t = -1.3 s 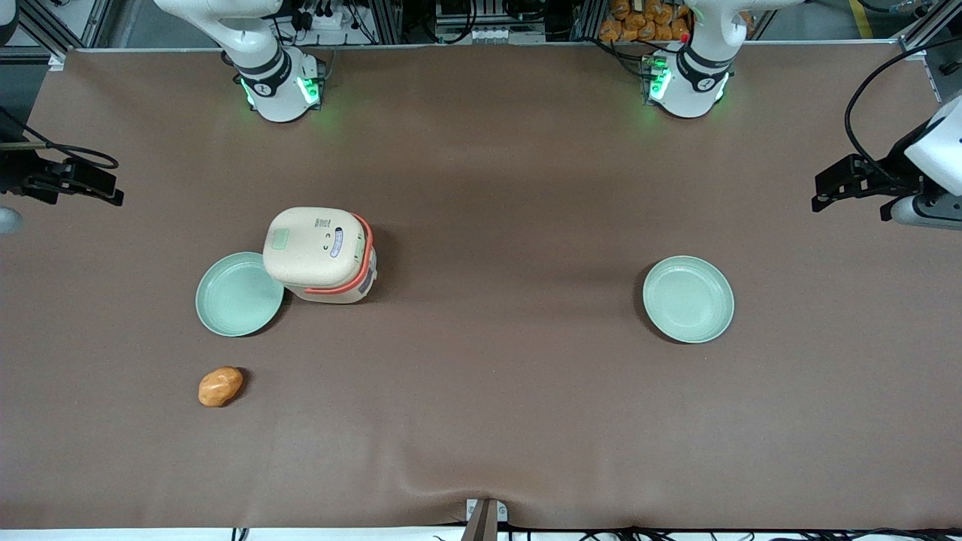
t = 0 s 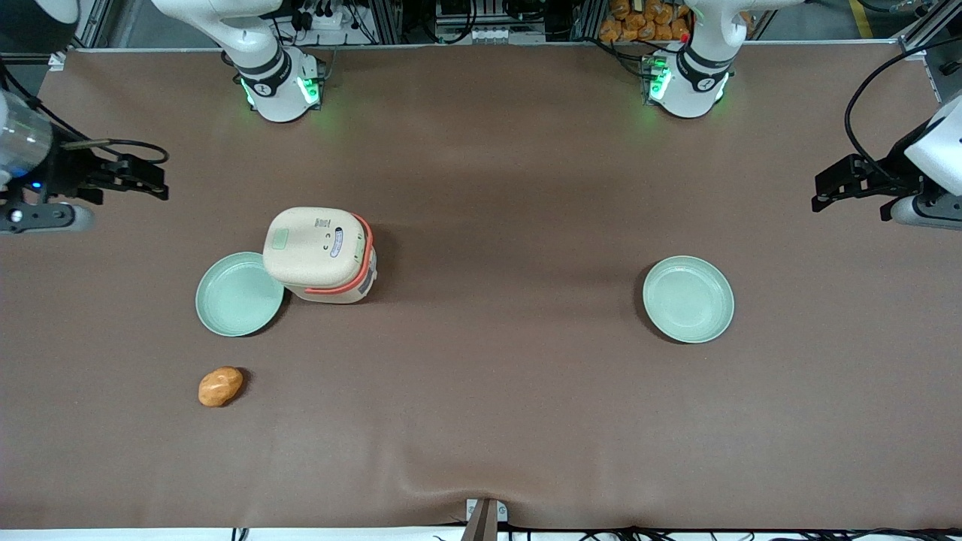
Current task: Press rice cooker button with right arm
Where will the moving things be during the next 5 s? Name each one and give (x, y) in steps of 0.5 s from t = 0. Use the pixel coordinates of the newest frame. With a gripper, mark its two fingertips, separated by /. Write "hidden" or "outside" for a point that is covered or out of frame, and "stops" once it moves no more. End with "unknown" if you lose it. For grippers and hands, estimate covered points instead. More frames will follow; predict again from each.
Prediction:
left gripper: (167, 197)/(167, 188) (204, 205)/(204, 197) (241, 214)/(241, 206) (274, 223)/(274, 216) (288, 235)/(286, 229) (290, 239)/(288, 233) (289, 240)/(288, 233) (290, 240)/(289, 234) (280, 240)/(279, 232) (263, 239)/(261, 228) (198, 226)/(196, 217)

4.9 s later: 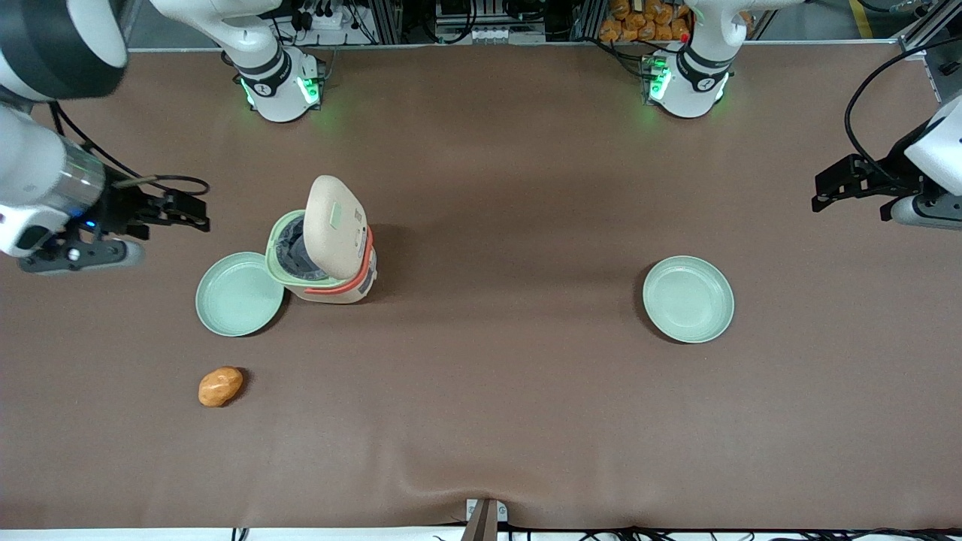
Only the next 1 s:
left gripper: (209, 228)/(207, 219) (131, 212)/(131, 203) (113, 212)/(114, 203)

